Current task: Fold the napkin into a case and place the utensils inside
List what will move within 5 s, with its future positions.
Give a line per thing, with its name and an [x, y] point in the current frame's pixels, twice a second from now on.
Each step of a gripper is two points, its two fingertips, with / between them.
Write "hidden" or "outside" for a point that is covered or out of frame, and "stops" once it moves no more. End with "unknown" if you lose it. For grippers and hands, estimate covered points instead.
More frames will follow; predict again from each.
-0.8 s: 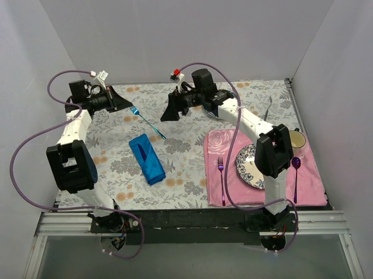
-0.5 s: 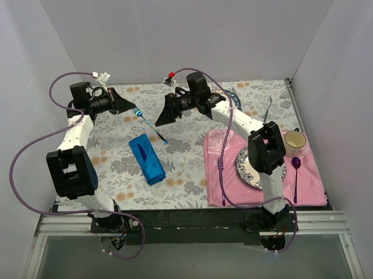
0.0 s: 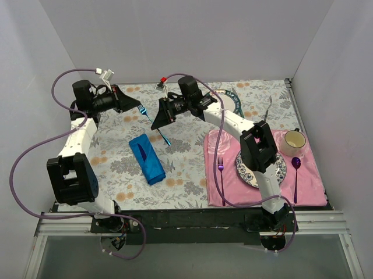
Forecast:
blue metallic fork: [154, 125] [154, 126] [155, 126] [141, 124] [136, 131] [133, 138] [137, 143] [141, 147] [146, 154] [147, 155] [149, 157]
robot's left gripper: [140, 102]/[141, 102] [140, 102]/[142, 103] [142, 104]/[142, 104] [129, 104]/[129, 104] [123, 112]/[124, 113] [124, 118]/[124, 118] [128, 121]/[128, 121] [133, 124]/[133, 125] [139, 134]/[139, 134] [141, 134]/[141, 134] [144, 136]/[144, 136]
robot's right gripper: [151, 128]/[151, 128] [151, 127]/[151, 127] [151, 128]/[152, 128] [161, 122]/[165, 121] [168, 122]/[173, 120] stops

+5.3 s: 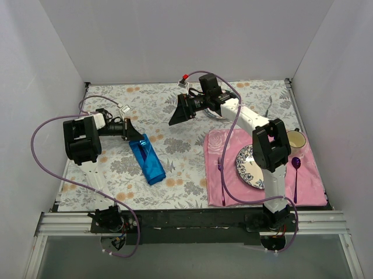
robot's left gripper: [145, 138]/[145, 138] [145, 138]/[146, 138] [144, 138]/[146, 138] [140, 124]/[142, 125] [138, 126]/[141, 127] [142, 131]/[144, 132] [142, 134]/[145, 135] [142, 134]/[144, 135] [145, 140]/[147, 141] [143, 136]/[147, 137] [127, 107]/[142, 113]

